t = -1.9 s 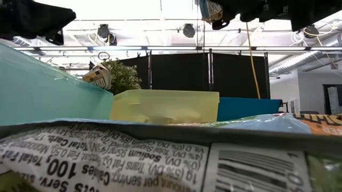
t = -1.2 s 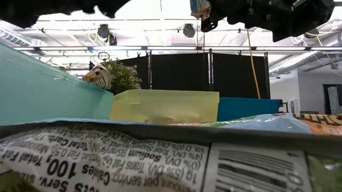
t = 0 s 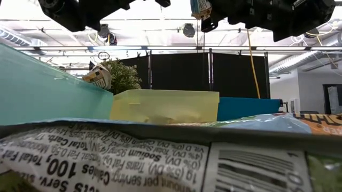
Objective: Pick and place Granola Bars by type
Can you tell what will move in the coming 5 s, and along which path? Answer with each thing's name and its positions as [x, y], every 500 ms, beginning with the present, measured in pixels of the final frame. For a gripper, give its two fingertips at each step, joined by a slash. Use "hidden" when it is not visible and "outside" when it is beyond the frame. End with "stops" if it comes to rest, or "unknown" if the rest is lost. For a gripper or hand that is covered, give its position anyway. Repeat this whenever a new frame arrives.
blue-backed granola bar: [198, 2] [198, 2] [198, 2] [197, 4] [163, 1] [113, 24] [74, 33] [56, 45] [47, 64] hidden hidden
white and orange granola bar: [97, 79] [97, 79] [97, 79] [97, 79] [97, 79] [97, 79] [90, 74] hidden hidden hidden hidden
robot's left gripper: outside outside outside outside outside outside [82, 19]/[82, 18] [45, 24]/[44, 23] [49, 77]/[48, 77] [51, 93]/[46, 89] [75, 45]/[49, 23]
robot's right gripper: outside outside outside outside/[188, 5] [203, 6]/[191, 22] outside/[206, 12] outside/[205, 10] outside/[205, 9] outside/[205, 10] outside/[205, 10] outside/[211, 6]

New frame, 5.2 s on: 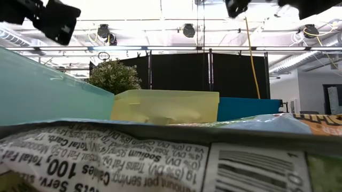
blue-backed granola bar: [278, 134] [278, 134] [278, 134] [278, 134] [278, 134] [275, 139] [259, 140] [255, 132] hidden [262, 127] [255, 102]
green and orange Chewy granola bar: [179, 165] [179, 165] [179, 165] [179, 165] [179, 165] [174, 160] [192, 155] [249, 142] [267, 131] stops
robot's left gripper: [79, 16]/outside [81, 18]/[66, 7] [76, 40]/[64, 32] [78, 45]/[69, 40] [79, 47]/[71, 43] stops
robot's right gripper: outside outside outside outside outside [258, 43]/[258, 43] outside [264, 162]/[264, 162] [264, 53]/[264, 53] [285, 118]/[268, 117] [290, 144]/[283, 144]

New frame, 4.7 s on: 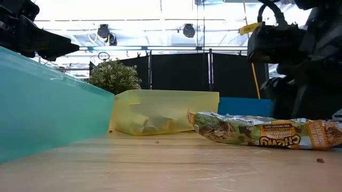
blue-backed granola bar: [262, 127] [250, 85] [238, 43] [228, 18] [221, 17] [214, 16] stops
robot's left gripper: [79, 47]/[71, 43] [79, 47]/[71, 43] [79, 44]/[71, 40] [80, 34]/[72, 25] [84, 38]/[81, 29] [95, 21]/[85, 7] outside outside [203, 3]/outside stops
robot's right gripper: [293, 135]/[275, 136] [283, 139]/[282, 139] [255, 79]/[255, 79] [221, 12]/[221, 12] [216, 11]/[216, 11] [212, 13]/[212, 13] [207, 11]/[207, 11] [208, 13]/[207, 13] stops

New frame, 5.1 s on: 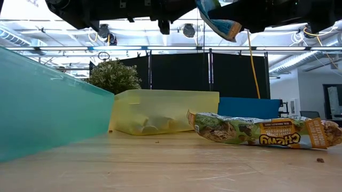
blue-backed granola bar: [214, 18] [213, 15] [177, 19] [142, 22] [105, 26] [71, 35] [53, 55] [43, 64] [45, 59] hidden hidden
robot's left gripper: outside outside outside outside [110, 18]/[110, 17] [74, 10]/[73, 9] [44, 50]/[42, 49] [45, 64]/[36, 54] [52, 54]/[28, 34] [46, 40]/[10, 8] [62, 27]/[32, 2]
robot's right gripper: [208, 15]/[208, 15] [214, 15]/[207, 20] [224, 21]/[214, 32] [250, 25]/[238, 35] [274, 11]/[256, 25] [275, 14]/[256, 28] [275, 12]/[256, 26] [275, 11]/[256, 25] [275, 11]/[256, 25] [275, 14]/[256, 29] outside/[260, 17]

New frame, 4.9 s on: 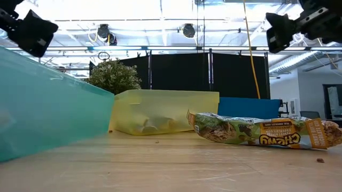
green and orange Chewy granola bar: [266, 132] [266, 132] [266, 132] [267, 132] [265, 131] [248, 119] [207, 30] [181, 17] [163, 5] [161, 1] [159, 0]
robot's left gripper: [57, 29]/[23, 1] [75, 36]/[53, 19] [75, 39]/[54, 23] [75, 41]/[53, 25] [74, 41]/[53, 25] [75, 39]/[54, 22] [82, 42]/[65, 26] [105, 23]/[95, 6] [122, 31]/[110, 13] [152, 32]/[146, 20] [146, 6]/outside
robot's right gripper: outside/[266, 15] [259, 43]/[238, 61] [286, 97]/[272, 115] [313, 116]/[293, 141] [303, 143]/[295, 148] [276, 126]/[275, 126] [230, 29]/[229, 30] outside outside outside outside

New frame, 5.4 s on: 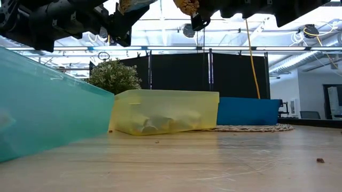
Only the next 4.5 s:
green and orange Chewy granola bar: [156, 0] [155, 0] [156, 0] [149, 5] [103, 29] [57, 52] [24, 60] hidden hidden hidden
robot's left gripper: [147, 7]/outside outside outside outside [95, 12]/[92, 10] [41, 45]/[37, 43] [14, 58]/[9, 55] [29, 45]/[8, 30] [56, 40]/[44, 31] [67, 47]/[57, 40]
robot's right gripper: outside outside outside outside/[166, 2] outside outside/[207, 7] outside/[216, 20] outside/[222, 16] outside/[243, 12] [273, 15]/[259, 30]

